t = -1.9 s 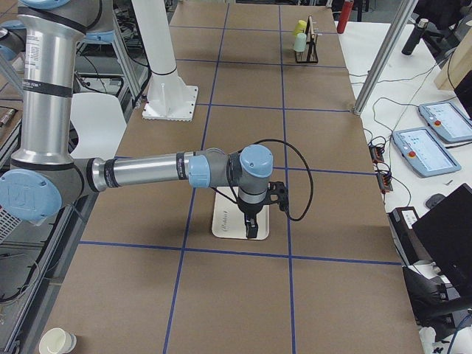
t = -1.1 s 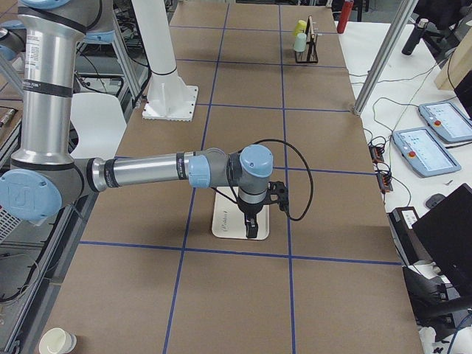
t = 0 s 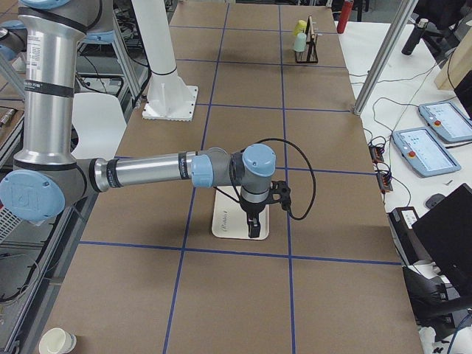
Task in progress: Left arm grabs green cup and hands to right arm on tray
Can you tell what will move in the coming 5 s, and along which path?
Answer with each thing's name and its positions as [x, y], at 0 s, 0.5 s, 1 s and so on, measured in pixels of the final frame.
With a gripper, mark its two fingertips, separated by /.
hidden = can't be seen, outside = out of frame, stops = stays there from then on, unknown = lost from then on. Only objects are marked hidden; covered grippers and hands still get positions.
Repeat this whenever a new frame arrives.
pale green cup: [300, 42] [300, 42] [300, 42] [300, 42] [300, 42] [300, 42] [300, 42] [300, 42] [300, 42] [300, 41] [300, 32]
robot's left gripper: outside outside [293, 4]/[290, 10] [296, 20]/[294, 26] [297, 29]/[297, 36] [300, 32]/[300, 40] stops

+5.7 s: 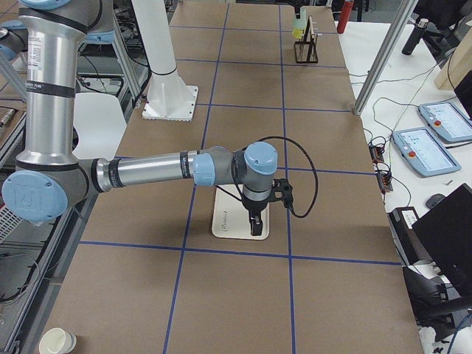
pale green cup: [300, 19] [300, 19] [297, 22] [293, 25] [278, 31] [259, 38] [246, 37] [247, 33] [249, 30] [248, 28] [244, 28]
robot's left gripper: [298, 14]/[297, 21] [298, 12]/[297, 19] [298, 16]/[299, 21] [291, 23]/[294, 24] [277, 26]/[281, 23] [258, 37]/[260, 32] [243, 36]/[246, 29] [242, 28]/[246, 18] [245, 30]/[251, 19] [244, 29]/[250, 19] [240, 31]/[246, 21]
robot's right gripper: [249, 209]/[254, 233] [260, 199]/[266, 222] [275, 172]/[278, 195] [278, 139]/[280, 161] [273, 111]/[276, 133] [267, 87]/[271, 110] [258, 60]/[261, 84] [248, 42]/[249, 64] [244, 27]/[242, 47] [241, 24]/[238, 42] [244, 21]/[241, 40]

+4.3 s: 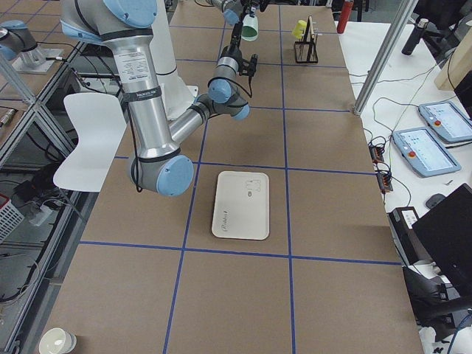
pale green cup: [250, 28] [246, 28] [242, 29] [238, 29] [238, 29] [238, 29] [237, 29] [237, 29] [238, 29] [241, 31] [248, 38]
robot's left gripper: [245, 30]/[251, 19] [242, 29]/[248, 19] [238, 32]/[244, 22] [235, 33]/[241, 23] [234, 33]/[240, 23] [234, 33]/[239, 23] [234, 33]/[239, 23] [234, 33]/[239, 23] [233, 32]/[239, 22] [234, 31]/[241, 15] [238, 36]/[244, 22]
robot's right gripper: [241, 24]/[239, 44] [242, 23]/[239, 42] [246, 20]/[242, 39] [246, 19]/[243, 38] [247, 17]/[243, 36] [247, 16]/[243, 34] [246, 17]/[243, 31] [245, 18]/[243, 28] [243, 22]/[242, 27] [242, 26]/[241, 27] [245, 30]/[245, 31]

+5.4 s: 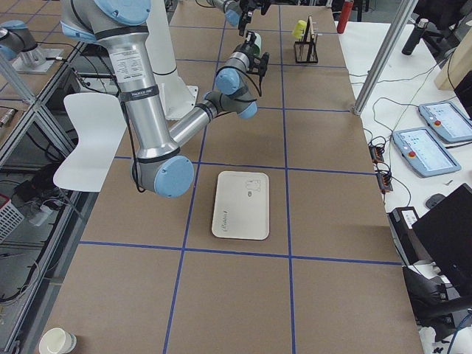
pale green cup: [253, 43] [263, 67] [273, 90] [275, 114] [266, 134] [259, 149] [252, 164] [249, 174] [247, 183] [246, 192] [246, 195]
robot's left gripper: [241, 37]/[247, 24] [250, 43]/[255, 34] [262, 46]/[266, 40] [271, 46]/[272, 45] [274, 39]/[273, 44] [270, 26]/[265, 34] [272, 9]/[265, 17] outside/[264, 2] outside stops
robot's right gripper: [256, 40]/[256, 41] [270, 65]/[269, 66] [280, 86]/[279, 87] [278, 108]/[278, 109] [266, 128]/[266, 129] [258, 140]/[258, 140] [250, 156]/[250, 156] [248, 174]/[248, 175] [246, 181]/[246, 182] [245, 187]/[245, 188] [243, 180]/[245, 191]

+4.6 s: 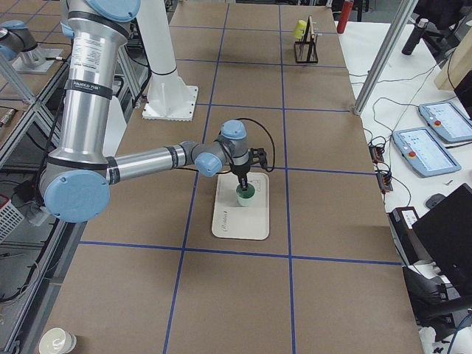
robot's right gripper: [244, 188]/[245, 189] [242, 176]/[245, 189] [244, 166]/[246, 184] [249, 178]/[255, 197] [245, 210]/[250, 234] [231, 230]/[231, 257] stops

